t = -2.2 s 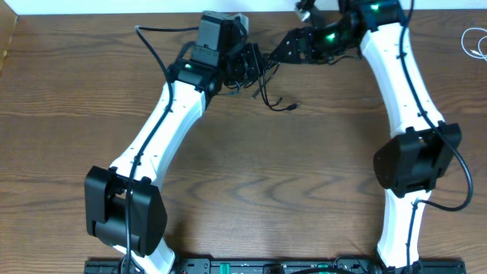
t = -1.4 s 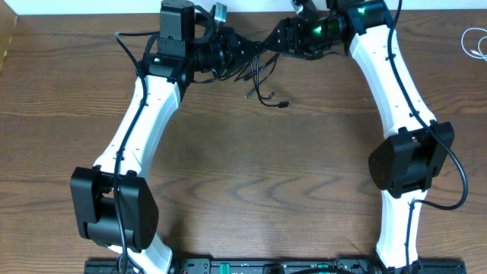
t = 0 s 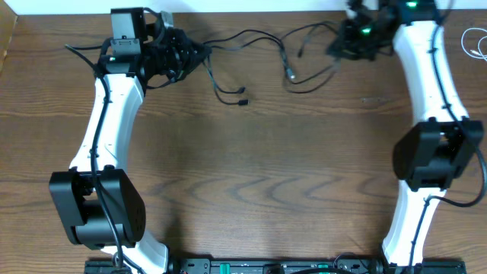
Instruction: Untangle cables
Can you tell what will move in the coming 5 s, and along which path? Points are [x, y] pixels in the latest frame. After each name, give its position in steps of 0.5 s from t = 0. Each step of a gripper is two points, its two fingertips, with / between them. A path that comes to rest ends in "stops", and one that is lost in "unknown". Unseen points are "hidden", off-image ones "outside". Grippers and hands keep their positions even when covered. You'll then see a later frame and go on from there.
black cable with silver plug: [275, 62] [298, 76] [298, 97] [291, 106] [283, 112] [274, 115] [264, 118] [263, 118] [262, 117] [264, 112] [266, 100]
black USB cable: [268, 64] [289, 80] [290, 102] [282, 115] [272, 125] [269, 129] [269, 129] [269, 129] [269, 129] [267, 129] [259, 124]
robot's left gripper: [207, 52]/[208, 51] [189, 64]/[190, 63] [220, 91]/[223, 90] [218, 97]/[230, 94] [213, 96]/[227, 93] [213, 96]/[227, 93] [199, 95]/[213, 90] [177, 93]/[190, 86] stops
robot's right gripper: [331, 52]/[331, 52] [402, 74]/[402, 74] [357, 70]/[357, 70] [324, 68]/[348, 69] [321, 70]/[348, 71] [318, 55]/[349, 55] [287, 104]/[311, 98] [265, 145]/[277, 129] [268, 153]/[276, 139] [272, 144]/[272, 144] [273, 67]/[273, 67]

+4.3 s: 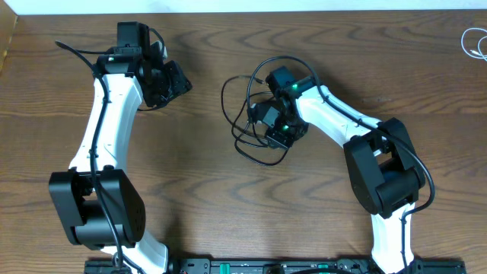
black cable with silver plug: [261, 116] [269, 106] [280, 100] [303, 99] [326, 98] [392, 97] [467, 97] hidden hidden [477, 115] [454, 123]
black USB cable: [269, 129] [265, 127] [263, 120] [269, 114] [275, 108] [278, 105] stops
robot's left gripper: [177, 93]/[190, 86] [179, 94]/[192, 87] [180, 94]/[193, 87] [207, 95]/[222, 90] [229, 93]/[247, 90] stops
robot's right gripper: [270, 146]/[272, 142] [266, 106]/[266, 106] [293, 14]/[293, 14] outside outside outside outside outside outside outside outside

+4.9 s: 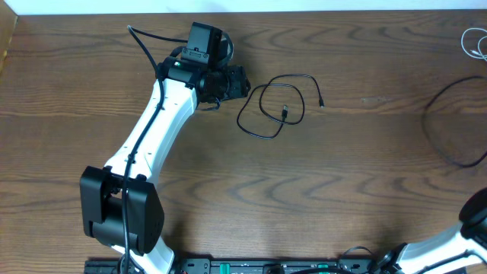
black USB cable: [279, 105] [279, 105] [279, 105] [278, 105] [277, 106] [278, 108] [287, 112] [295, 116] [300, 115] stops
robot's left gripper: [230, 90]/[248, 87] [230, 90]/[248, 87] [205, 87]/[224, 80] [182, 95]/[199, 86] stops
robot's right gripper: outside [443, 28]/[478, 42] [324, 75]/[349, 73] [278, 112]/[289, 90] [275, 136]/[275, 112] [280, 147]/[280, 127] [297, 136]/[304, 120] [304, 136]/[314, 126] [303, 129]/[318, 124] [311, 120]/[333, 118] [314, 128]/[332, 128]

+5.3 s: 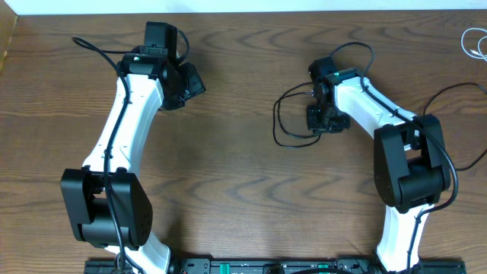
black USB cable: [301, 115] [295, 125] [330, 96] [357, 74] [440, 98] [460, 105] stops
robot's right gripper: [317, 132]/[325, 132] [321, 124]/[321, 124] [349, 52]/[349, 52] [386, 25]/[386, 25] outside outside outside outside [415, 45]/[457, 57] [391, 79]/[442, 80] [392, 63]/[445, 62]

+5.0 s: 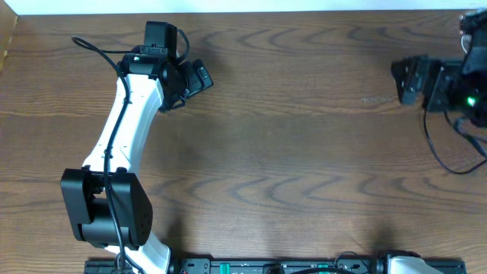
robot's left gripper: [175, 99]/[206, 82] [175, 99]/[206, 82] [175, 99]/[206, 82] [175, 99]/[206, 82] [175, 99]/[206, 82] [175, 99]/[206, 83] [165, 96]/[198, 80] [135, 97]/[177, 92] [125, 139]/[166, 134] [127, 154]/[168, 149] [130, 156]/[170, 152]
robot's right gripper: [392, 63]/[445, 62] [377, 72]/[427, 64] [370, 133]/[420, 124] [361, 151]/[407, 142] [356, 157]/[398, 149] stops

